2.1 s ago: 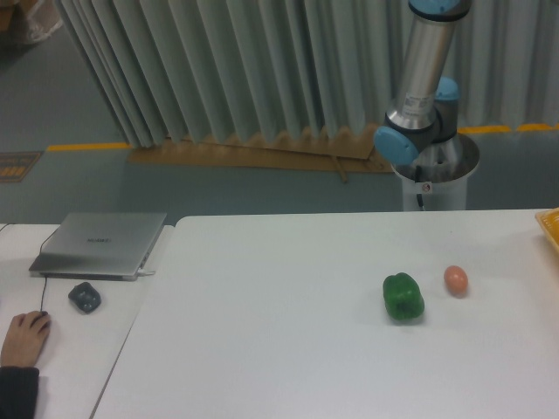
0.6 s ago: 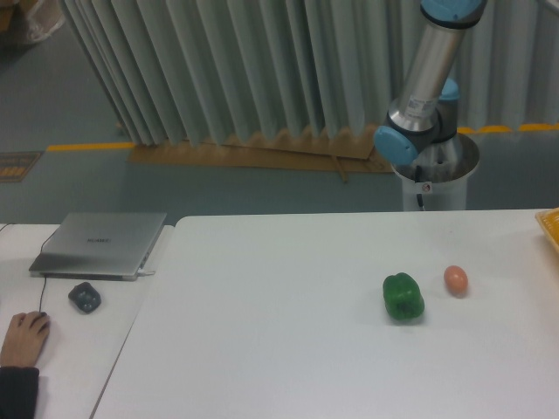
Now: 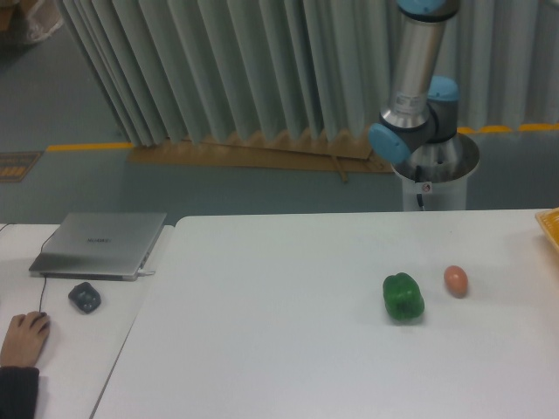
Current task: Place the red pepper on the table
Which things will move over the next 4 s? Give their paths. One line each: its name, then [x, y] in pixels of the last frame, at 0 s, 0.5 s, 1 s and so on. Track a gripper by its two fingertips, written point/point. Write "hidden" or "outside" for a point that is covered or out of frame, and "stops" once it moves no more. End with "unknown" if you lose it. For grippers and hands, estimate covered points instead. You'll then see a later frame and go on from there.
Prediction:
red pepper: hidden [492, 267] [483, 296] [477, 323] [479, 326] stops
gripper: outside [523, 264]/[505, 255] [486, 303]/[471, 295] [490, 334]/[473, 325] [505, 332]/[462, 310] [537, 293]/[491, 272] outside outside outside

